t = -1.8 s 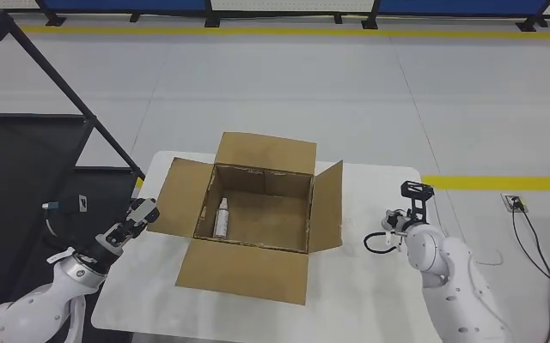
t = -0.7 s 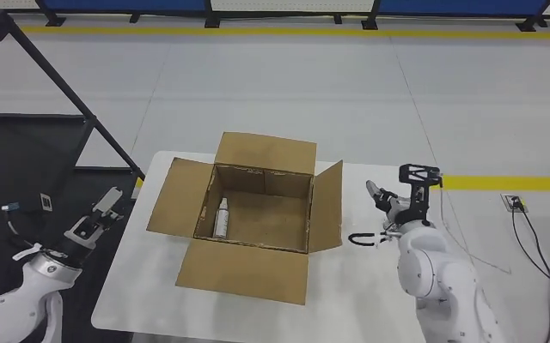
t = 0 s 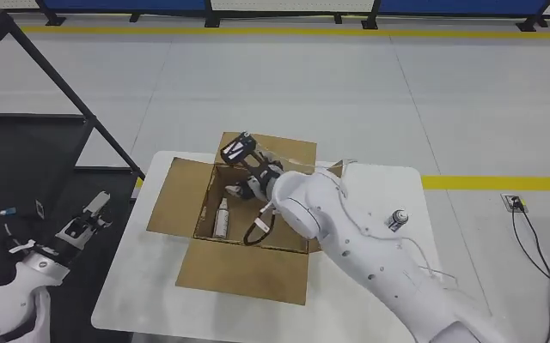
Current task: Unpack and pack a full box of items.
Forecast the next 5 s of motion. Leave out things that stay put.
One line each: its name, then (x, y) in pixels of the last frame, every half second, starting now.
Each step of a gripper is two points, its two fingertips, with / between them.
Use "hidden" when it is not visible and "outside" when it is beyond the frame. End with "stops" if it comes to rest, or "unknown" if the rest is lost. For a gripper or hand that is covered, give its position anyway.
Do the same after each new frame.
white spray bottle: (222, 219) (222, 219) (222, 219) (222, 219) (221, 218) (241, 218) (295, 217) (295, 218) hidden hidden hidden
robot's left gripper: (107, 209)/(105, 193) (128, 216)/(135, 196) (144, 222)/(155, 203) (158, 211)/(159, 209) (156, 206)/(156, 206) (156, 202)/(156, 202) (157, 207)/(158, 207) (154, 212)/(157, 207) (131, 218)/(135, 203) stops
robot's right gripper: (225, 193)/(266, 157) (226, 201)/(261, 164) (225, 215)/(255, 175) (225, 218)/(254, 180) (224, 221)/(252, 183) (225, 225)/(252, 188) (231, 223)/(260, 188) (239, 220)/(274, 190) (243, 220)/(280, 195) (252, 223)/(296, 210) (258, 223)/(301, 214)

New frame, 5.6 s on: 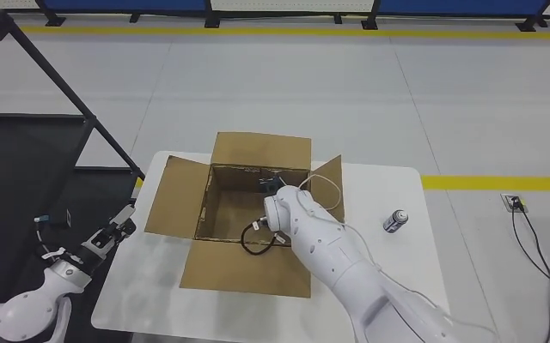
white spray bottle: hidden hidden hidden (276, 217) (275, 216) (267, 208) (247, 189) (253, 176) (270, 175) (289, 171) (363, 204)
robot's left gripper: (128, 221)/(131, 206) (126, 221)/(130, 207) (125, 220)/(128, 206) (125, 219)/(129, 205) (127, 218)/(132, 204) (128, 217)/(133, 203) (133, 215)/(140, 201) (136, 214)/(143, 200) (137, 212)/(145, 199) (134, 215)/(142, 201) (144, 212)/(154, 200)
robot's right gripper: (257, 224)/(300, 214) (258, 227)/(301, 219) (253, 226)/(296, 218) (259, 226)/(289, 219) (268, 227)/(289, 221) (265, 219)/(274, 216) (241, 200)/(249, 195) (243, 189)/(252, 181) (265, 189)/(275, 182) (270, 184)/(280, 177) (387, 219)/(398, 213)

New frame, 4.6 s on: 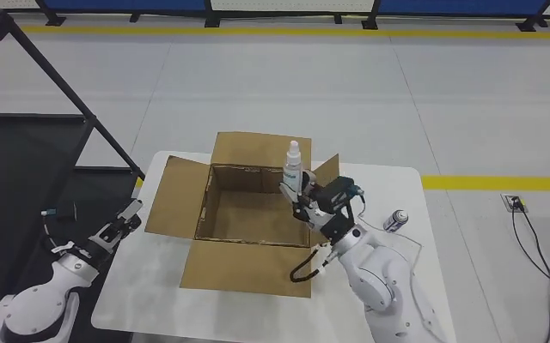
white spray bottle: (293, 171) (380, 212) (407, 239) (403, 243) (400, 250) (399, 254) (396, 261) stops
robot's left gripper: (133, 215)/(139, 201) (145, 212)/(155, 200) (132, 214)/(138, 199) (130, 215)/(137, 202) (129, 216)/(134, 201) (128, 216)/(133, 201) (129, 215)/(134, 201) (118, 209)/(119, 194) (123, 212)/(127, 197) (146, 235)/(151, 217) (165, 224)/(166, 222)
robot's right gripper: (281, 183)/(291, 175) (399, 227)/(411, 223) (391, 244)/(400, 243) (390, 244)/(399, 243) (389, 251)/(398, 250) (380, 253)/(407, 252) (385, 263)/(427, 260) (433, 277)/(463, 266) (427, 265)/(442, 249) (429, 252)/(440, 236) (434, 252)/(444, 239)

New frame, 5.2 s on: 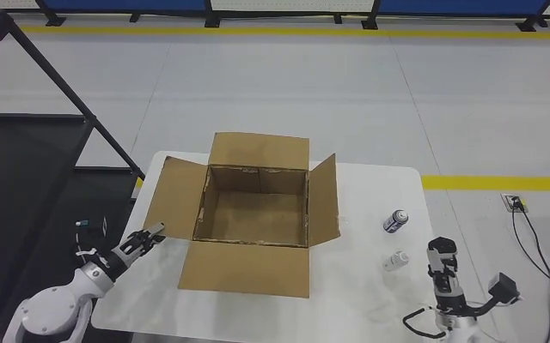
white spray bottle: (396, 261) (396, 261) (396, 261) (392, 257) (371, 239) (350, 222) (303, 202) (248, 192) (242, 197) (238, 200) (235, 200)
robot's left gripper: (163, 224)/(163, 224) (155, 226)/(155, 225) (154, 227)/(154, 226) (142, 236)/(143, 218) (140, 236)/(141, 216) (119, 234)/(110, 215) (103, 244)/(85, 228) (87, 255)/(65, 243) (88, 259)/(71, 249) (111, 263)/(100, 255) (107, 262)/(95, 253)
robot's right gripper: (431, 251)/(441, 238) (398, 263)/(429, 247) (382, 266)/(421, 250) (378, 258)/(415, 247) (399, 247)/(408, 245) (408, 216)/(419, 213) (280, 198)/(292, 191) (231, 178)/(241, 174) (229, 178)/(239, 174) (224, 185)/(233, 181) (224, 188)/(233, 184)

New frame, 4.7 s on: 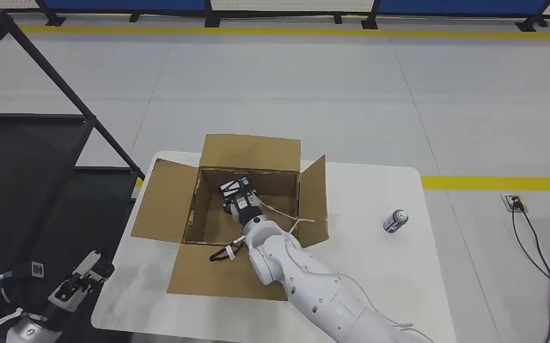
dark aerosol can: (395, 221) (395, 221) (395, 221) (395, 221) (395, 221) (395, 221) (395, 221) hidden (395, 221) (395, 221) (389, 189)
robot's right gripper: (223, 186)/(233, 182) (225, 190)/(234, 186) (225, 192)/(234, 188) (224, 201)/(243, 192) (218, 203)/(244, 190) (194, 191)/(238, 168) (201, 196)/(249, 167) (314, 182)/(380, 176) (371, 211)/(424, 221) (375, 211)/(408, 220) (385, 182)/(398, 185)

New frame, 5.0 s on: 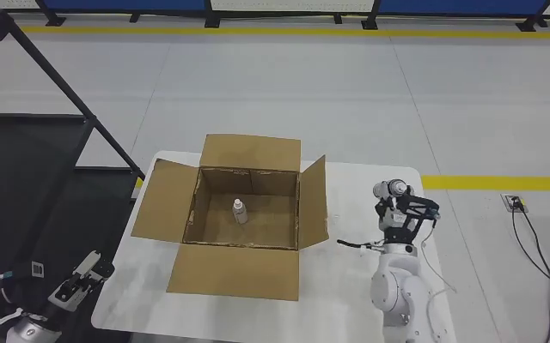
dark aerosol can: (389, 189) (346, 192) (303, 195) (260, 198) hidden hidden hidden (260, 208) stops
robot's left gripper: (107, 262)/(95, 253) (107, 262)/(95, 253) (107, 262)/(95, 253) (107, 262)/(95, 253) (107, 262)/(95, 253) (107, 262)/(95, 253) (107, 262)/(95, 253) (111, 248)/(105, 238) (134, 237)/(135, 229) (145, 231)/(144, 230) (178, 232)/(186, 232)
robot's right gripper: (385, 182)/(398, 185) (274, 151)/(292, 146) (239, 181)/(252, 175) (252, 197)/(264, 194) (244, 204)/(271, 194) (236, 193)/(283, 181) (224, 204)/(278, 184) (244, 189)/(299, 179) (320, 188)/(355, 200) (283, 193)/(312, 200) (249, 182)/(276, 194)

